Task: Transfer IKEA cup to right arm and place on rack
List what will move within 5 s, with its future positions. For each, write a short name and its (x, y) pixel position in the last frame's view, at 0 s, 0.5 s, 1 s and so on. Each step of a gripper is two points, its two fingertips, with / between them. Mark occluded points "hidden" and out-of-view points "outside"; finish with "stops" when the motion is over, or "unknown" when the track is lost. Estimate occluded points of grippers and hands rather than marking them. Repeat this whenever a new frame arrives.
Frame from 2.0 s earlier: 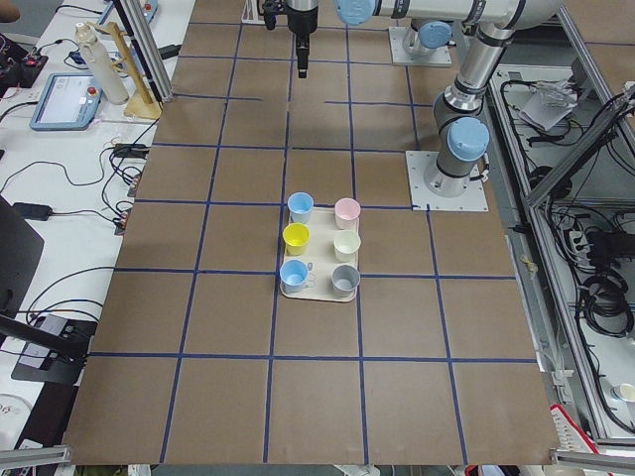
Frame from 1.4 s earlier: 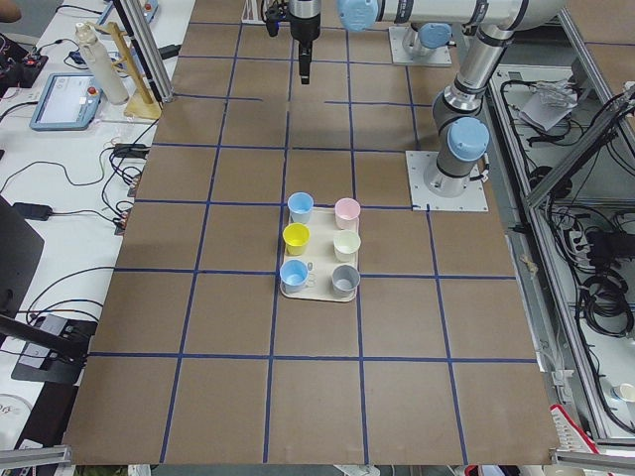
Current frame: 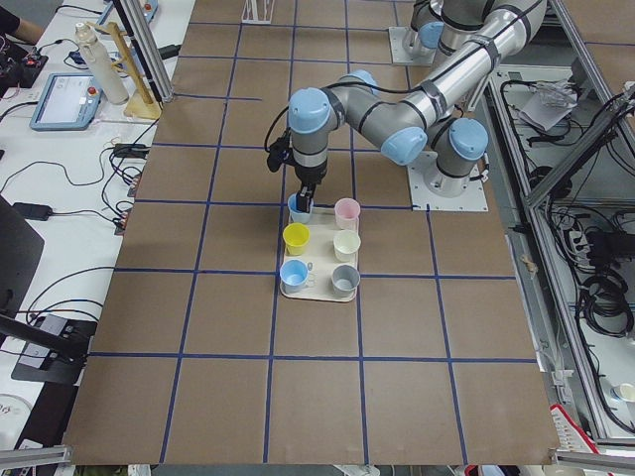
robot's left gripper: (307, 212)/(317, 186) (315, 243)/(328, 218) (321, 256)/(336, 232) (328, 264)/(343, 240) (329, 265)/(344, 242) (332, 263)/(345, 244) (339, 256)/(342, 251) (342, 250)/(342, 249) (339, 230)/(340, 230) (328, 174)/(329, 173) (322, 107)/(323, 106)
robot's right gripper: outside outside/(336, 0) outside/(336, 5) outside/(332, 7) outside/(326, 3) outside/(324, 5) outside/(324, 4) outside/(324, 3) outside/(324, 3) outside/(324, 3) outside/(322, 8)

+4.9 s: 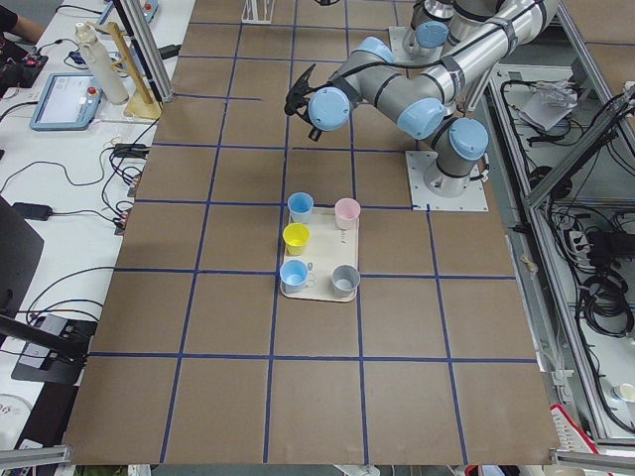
cream plastic cup: hidden (326, 38) (324, 28) (324, 17) (329, 12) (333, 7) (335, 4) (335, 4) (334, 4) (328, 2) (321, 1)
robot's left gripper: (323, 120)/(323, 119) (322, 62)/(322, 62) (320, 42)/(320, 41) (321, 27)/(322, 27) (327, 20)/(328, 19) (331, 15)/(331, 15) (332, 14)/(332, 13) (332, 14)/(332, 13) (332, 15)/(332, 14) (332, 16)/(332, 12) (329, 27)/(332, 3)

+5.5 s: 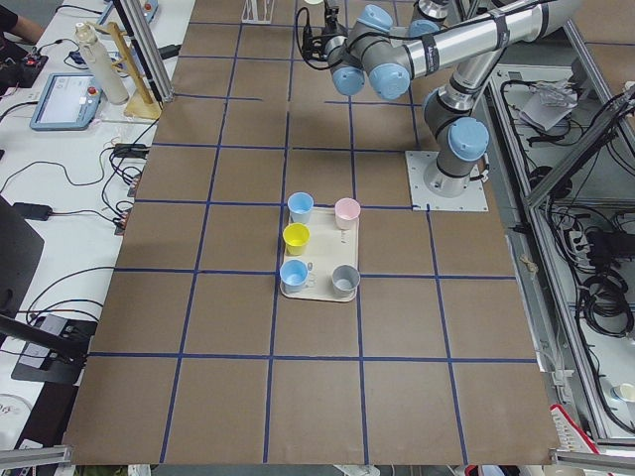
robot's left gripper: (324, 28)/outside (319, 52)/(318, 24) (312, 79)/(309, 52) (304, 104)/(297, 77) (297, 107)/(294, 82) (296, 92)/(298, 72) (302, 71)/(302, 51) (301, 73)/(301, 53) (299, 77)/(301, 58) stops

